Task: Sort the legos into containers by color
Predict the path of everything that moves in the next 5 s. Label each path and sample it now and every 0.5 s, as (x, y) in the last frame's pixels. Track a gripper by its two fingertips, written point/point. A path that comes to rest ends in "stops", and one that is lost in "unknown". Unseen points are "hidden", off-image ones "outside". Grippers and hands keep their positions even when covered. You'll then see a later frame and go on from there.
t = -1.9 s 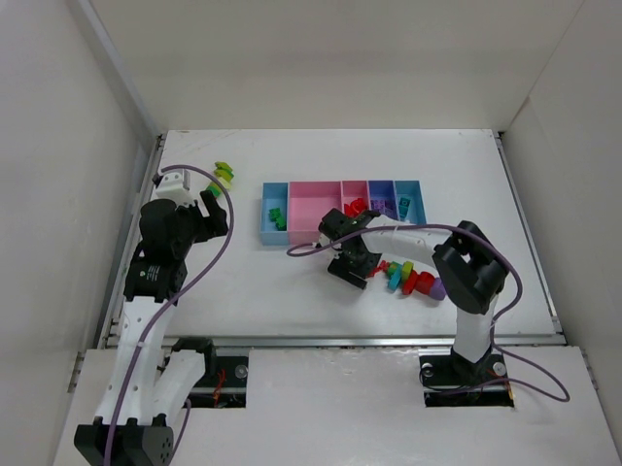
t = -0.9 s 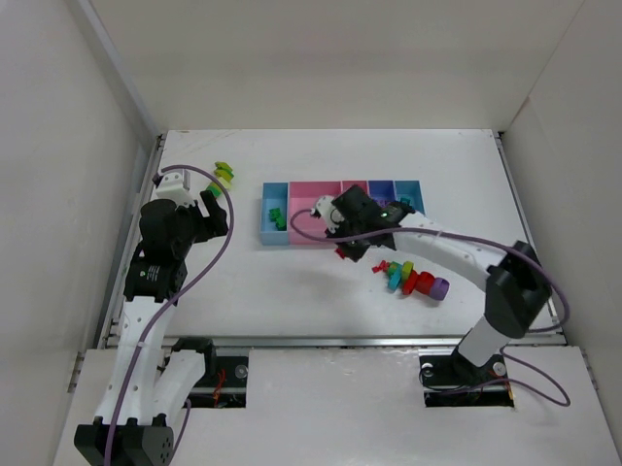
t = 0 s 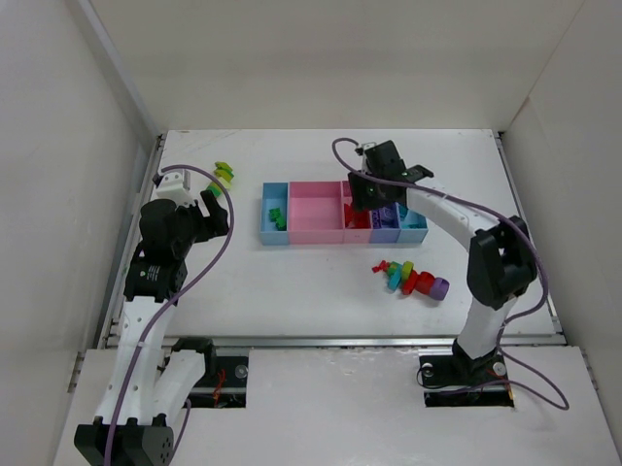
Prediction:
small red lego: (382, 265) (382, 265) (382, 265) (374, 271) (371, 271) hidden hidden hidden (360, 208) hidden hidden
tiny red lego: (375, 269) (375, 269) (375, 269) (369, 273) (366, 275) (365, 273) stops
robot's right gripper: (354, 208)/(371, 204) (380, 248)/(397, 246) (375, 260)/(391, 257) (370, 266)/(378, 264) (366, 266)/(375, 264) (369, 273)/(379, 271) (369, 268)/(373, 267) (363, 239)/(366, 238) (357, 194)/(365, 193) (354, 203)/(373, 198) (358, 267)/(375, 260)

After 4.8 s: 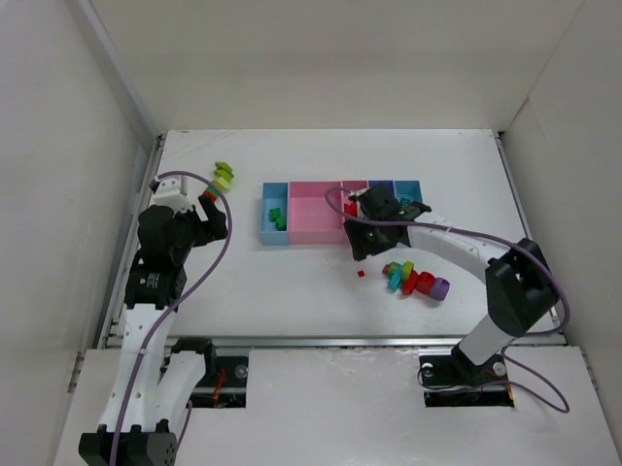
tiny red lego: (361, 274) (361, 275) (361, 276) hidden hidden hidden (361, 223) stops
small red lego: (386, 269) (386, 269) (386, 269) (386, 269) (386, 269) (386, 269) (386, 269) (385, 269) (384, 270) hidden (361, 213)
multicolored lego stack: (417, 281) (417, 281) (417, 281) (417, 281) (417, 281) (419, 282) (423, 286) (426, 288) stops
robot's right gripper: (355, 257)/(373, 249) (353, 276)/(367, 269) (357, 272)/(357, 272) (348, 253)/(348, 253) (349, 250)/(349, 250) (372, 253)/(387, 251) (377, 268)/(392, 266) (378, 271)/(390, 270) (373, 266)/(375, 265) (352, 199)/(359, 198) (349, 203)/(370, 198)

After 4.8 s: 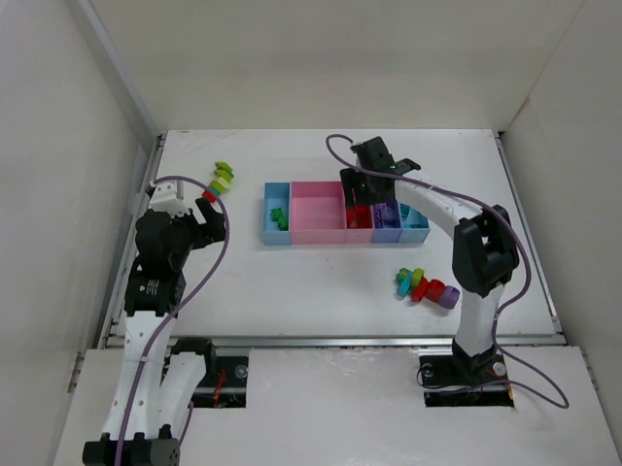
lime and green lego stack: (222, 179) (222, 179) (222, 179) hidden hidden (244, 159) (279, 193) (292, 217) (310, 251) (316, 257) (316, 256)
small lime lego: (223, 166) (223, 166) (223, 166) hidden hidden (251, 154) (291, 191) (307, 215) (319, 251) (323, 259) (323, 259)
dark green lego: (214, 190) (214, 190) hidden hidden hidden hidden hidden hidden hidden hidden (287, 220)
robot's left gripper: (190, 220)/(221, 214) (190, 219)/(222, 214) (189, 208)/(225, 212) (195, 191)/(225, 203) (206, 188)/(214, 192) (214, 181)/(221, 187) (254, 202)/(257, 213) (266, 211)/(268, 223) (273, 221)/(274, 233) (278, 232)/(279, 244) (289, 217)/(291, 229)
robot's right gripper: (349, 206)/(370, 202) (349, 189)/(371, 184) (342, 163)/(368, 153) (350, 159)/(374, 150) (355, 156)/(382, 147) (345, 168)/(369, 155) (318, 185)/(327, 156) (307, 219)/(307, 182) (314, 225)/(316, 186) (316, 240)/(319, 205) (294, 233)/(295, 206)

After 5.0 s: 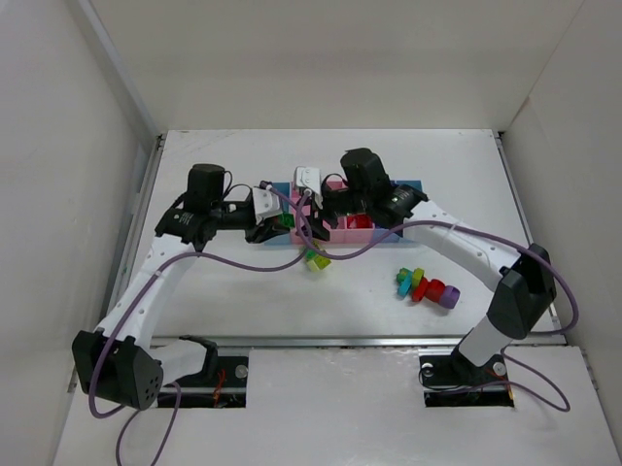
robot's left gripper: (289, 217)/(291, 229) (291, 214)/(292, 226) (291, 216)/(292, 228) (290, 223)/(290, 235) (290, 225)/(290, 237) (290, 222)/(291, 234) (290, 224)/(291, 236) (289, 224)/(288, 236) (283, 222)/(281, 249) (285, 224)/(285, 235) (274, 221)/(277, 231)
robot's right gripper: (294, 233)/(295, 206) (291, 227)/(291, 208) (290, 229)/(290, 217) (292, 230)/(292, 208) (289, 234)/(289, 212) (291, 239)/(290, 217) (288, 235)/(288, 220) (288, 235)/(288, 220) (291, 234)/(290, 222) (292, 233)/(292, 221) (316, 225)/(318, 214)

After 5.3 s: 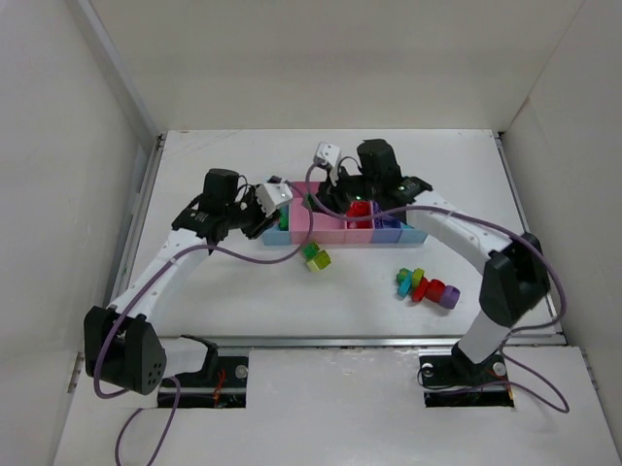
lime and green lego stack: (316, 256) (316, 256) (316, 256) (316, 256) (316, 256) (316, 256) (316, 256) (296, 265) (271, 277) (255, 283) (255, 283)
small lime lego: (323, 259) (323, 259) (323, 259) (323, 259) (323, 259) (323, 259) (323, 259) hidden hidden (327, 238) (317, 204)
dark green lego: (309, 201) (280, 204) hidden hidden (281, 212) hidden hidden hidden (281, 210) hidden (280, 211)
robot's left gripper: (268, 213)/(273, 222) (253, 199)/(262, 206) (261, 195)/(270, 202) (337, 190)/(342, 198) (360, 195)/(370, 216) (342, 207)/(347, 230) (320, 239)/(320, 263) (323, 251)/(323, 268) (324, 254)/(324, 264) (321, 227)/(322, 238) (309, 197)/(314, 206)
robot's right gripper: (310, 208)/(313, 198) (274, 204)/(279, 198) (281, 201)/(298, 185) (388, 166)/(420, 165) (408, 180)/(442, 181) (391, 186)/(426, 181) (375, 195)/(409, 186) (375, 196)/(409, 187) (376, 196)/(410, 187) (359, 212)/(386, 191) (355, 220)/(379, 198)

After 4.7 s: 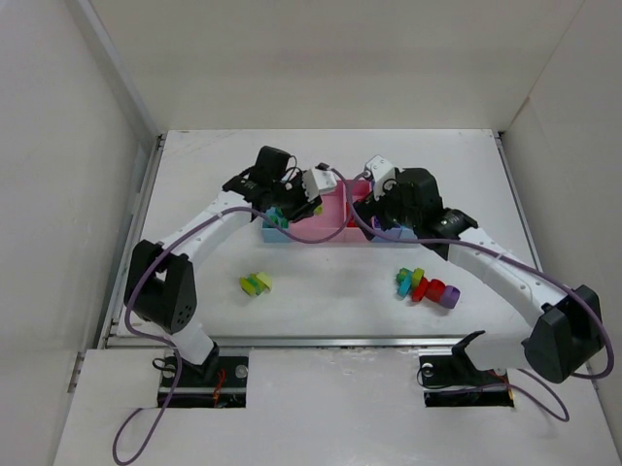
lime and green lego stack: (255, 283) (255, 283) (255, 283) (255, 283) (255, 283) (255, 283) (255, 283) (255, 283) (249, 279) (255, 258) (289, 202)
robot's left gripper: (311, 204)/(314, 214) (307, 195)/(312, 204) (304, 195)/(309, 204) (304, 192)/(308, 202) (306, 191)/(316, 221) (289, 181)/(295, 216) (268, 257)/(255, 290) (263, 259)/(249, 290) (257, 272)/(253, 292) (261, 257)/(259, 273) (289, 187)/(294, 206)
robot's right gripper: (355, 220)/(379, 198) (359, 215)/(386, 196) (376, 177)/(407, 165) (368, 134)/(398, 122) (365, 142)/(394, 129) (364, 144)/(392, 129) (333, 173)/(359, 153) (333, 177)/(360, 157) (333, 180)/(360, 160) (344, 172)/(374, 155) (327, 154)/(350, 136)

